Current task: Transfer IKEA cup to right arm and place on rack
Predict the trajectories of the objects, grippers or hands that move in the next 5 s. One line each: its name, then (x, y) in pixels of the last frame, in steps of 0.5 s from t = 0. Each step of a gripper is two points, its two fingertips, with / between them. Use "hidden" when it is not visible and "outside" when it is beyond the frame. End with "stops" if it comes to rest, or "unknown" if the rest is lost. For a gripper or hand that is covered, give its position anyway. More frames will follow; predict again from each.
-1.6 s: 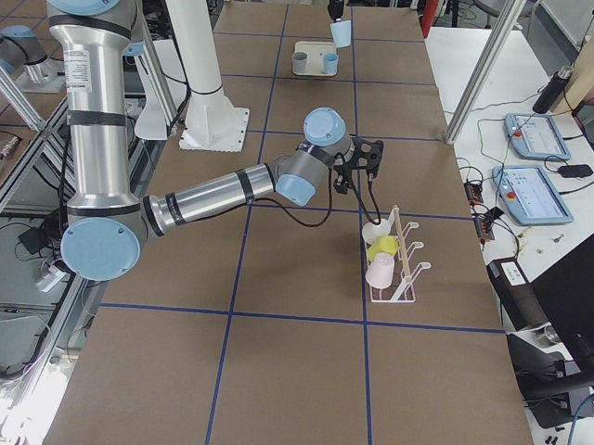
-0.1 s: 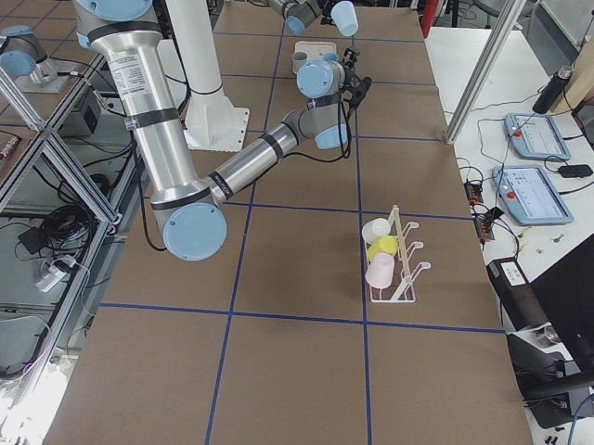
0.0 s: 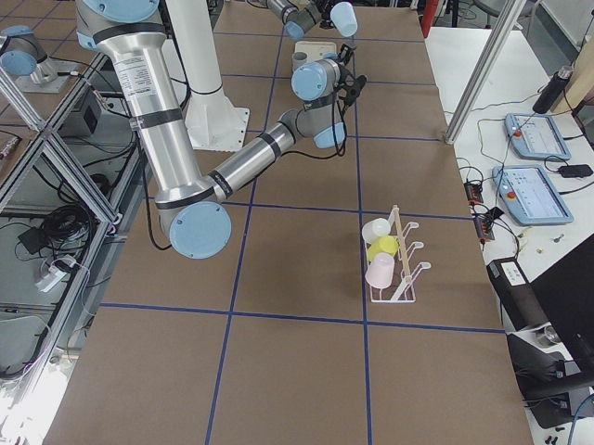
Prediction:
pale blue cup: (343, 19) (334, 22) (324, 26) (321, 26) (319, 27) (317, 27) (316, 26) (315, 25) (319, 36) (331, 58) (367, 97)
robot's left gripper: (338, 27)/(338, 26) (328, 33)/(328, 32) (318, 39)/(318, 38) (314, 39)/(315, 39) (314, 39)/(314, 39) (311, 41)/(312, 41) (310, 41)/(311, 41) (309, 43)/(312, 37) (306, 48)/(316, 31) (311, 50)/(320, 32) (323, 57)/(331, 40)
robot's right gripper: (351, 53)/(336, 79) (340, 36)/(325, 61) (334, 28)/(320, 53) (332, 27)/(318, 51) (330, 27)/(316, 51) (329, 25)/(315, 50) (328, 25)/(315, 48) (326, 26)/(316, 44) (327, 26)/(317, 44) (340, 55)/(330, 74) (373, 102)/(366, 123)

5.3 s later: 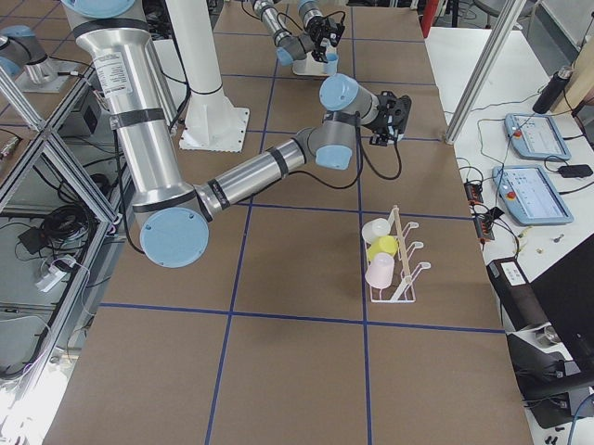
pale blue cup: (388, 121) (410, 172) (421, 204) (421, 212) (420, 216) (418, 218) (415, 226) (412, 235) stops
robot's left gripper: (326, 61)/(334, 43) (332, 62)/(340, 44) (335, 62)/(343, 44) (335, 63)/(343, 45) (335, 63)/(342, 45) (335, 64)/(342, 46) (336, 64)/(342, 46) (341, 61)/(343, 49) (343, 42)/(344, 41) (333, 39)/(334, 43) (309, 40)/(309, 46)
robot's right gripper: (399, 118)/(394, 139) (423, 164)/(422, 184) (428, 195)/(427, 215) (428, 203)/(427, 222) (428, 205)/(427, 223) (425, 205)/(424, 223) (425, 208)/(424, 234) (426, 183)/(424, 209) (423, 172)/(420, 198) (413, 178)/(410, 205) (412, 180)/(412, 208)

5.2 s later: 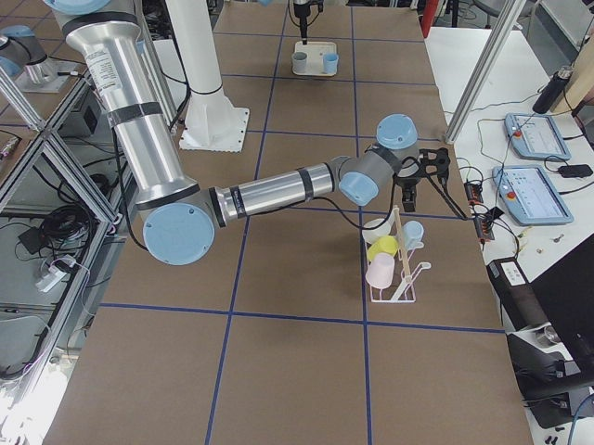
grey cup: (300, 62) (300, 62) (300, 62) (300, 62) (307, 55) (315, 47) (324, 41) (337, 40) (340, 31) (341, 21) (340, 14)
robot's left gripper: (305, 39)/(305, 45) (303, 44)/(303, 50) (302, 49)/(302, 55) (301, 54)/(300, 59) (297, 58)/(297, 58) (308, 43)/(308, 43) (325, 39)/(325, 39) (335, 40)/(335, 40) (348, 39)/(348, 38) (348, 25)/(348, 24) (333, 23)/(333, 22)
robot's right gripper: (412, 180)/(412, 208) (409, 179)/(409, 206) (407, 178)/(406, 206) (402, 177)/(402, 204) (399, 177)/(399, 204) (396, 163)/(395, 191) (366, 118)/(361, 145) (329, 78)/(320, 103) (322, 36)/(309, 60) (324, 13)/(310, 38) (326, 9)/(311, 34)

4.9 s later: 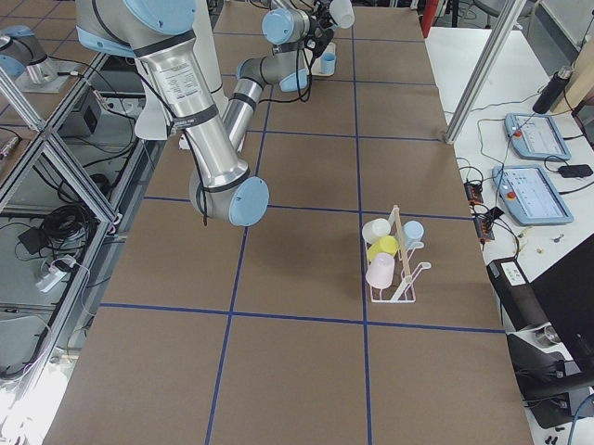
grey cup: (342, 13) (334, 16) (328, 18) (325, 19) (323, 20) (322, 20) (321, 20) (323, 21) (350, 54) (381, 93) (405, 138)
robot's left gripper: (336, 22)/(337, 21) (325, 25)/(325, 25) (319, 27)/(320, 27) (315, 28)/(315, 27) (312, 26)/(313, 26) (311, 25)/(312, 25) (308, 28)/(314, 20) (306, 30)/(319, 10) (319, 32)/(331, 12) (329, 44)/(339, 24) (335, 48)/(345, 29)
robot's right gripper: (326, 10)/(311, 35) (326, 9)/(312, 34) (327, 9)/(312, 34) (328, 9)/(313, 34) (328, 10)/(313, 35) (326, 13)/(315, 31) (327, 11)/(316, 29) (330, 12)/(319, 30) (349, 40)/(339, 58) (402, 96)/(393, 116) (446, 149)/(444, 170)

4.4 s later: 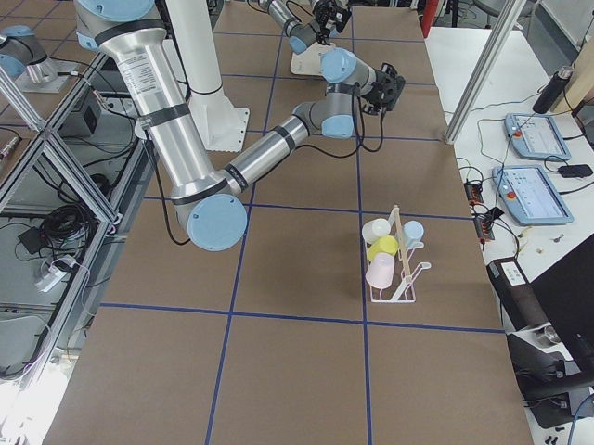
grey cup: (378, 88) (402, 132) (427, 177) (446, 217) (431, 229) (427, 236) (424, 242) (421, 244) (419, 245) (419, 247) (419, 250)
robot's left gripper: (328, 43)/(339, 23) (334, 48)/(344, 28) (340, 52)/(349, 33) stops
robot's right gripper: (395, 89)/(386, 108) (442, 143)/(438, 164) (465, 188)/(468, 211) (455, 204)/(459, 225) (439, 216)/(442, 236) (434, 224)/(437, 243) (433, 230)/(437, 249) (433, 227)/(437, 247) (429, 232)/(433, 251) (427, 234)/(431, 253) (423, 236)/(427, 254)

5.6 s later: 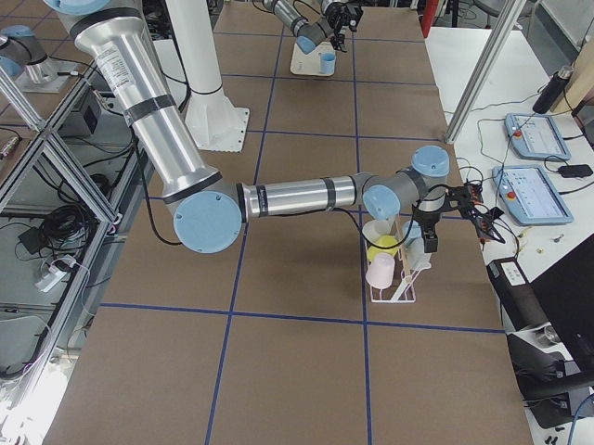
robot's left gripper: (345, 50)/(354, 31) (357, 50)/(362, 36) (364, 45)/(364, 41) (363, 40)/(363, 44) (345, 37)/(345, 43) (330, 47)/(329, 54) (325, 56)/(324, 60) (323, 52)/(323, 52) (332, 23)/(332, 23) (337, 21)/(337, 21) (333, 51)/(333, 51)
robot's right gripper: (421, 226)/(428, 250) (428, 206)/(435, 231) (420, 190)/(424, 215) (412, 187)/(417, 212) (403, 185)/(407, 212) (396, 191)/(399, 217) (393, 196)/(395, 222) (391, 198)/(394, 224) (391, 196)/(393, 223) (387, 175)/(386, 200) (376, 129)/(370, 154)

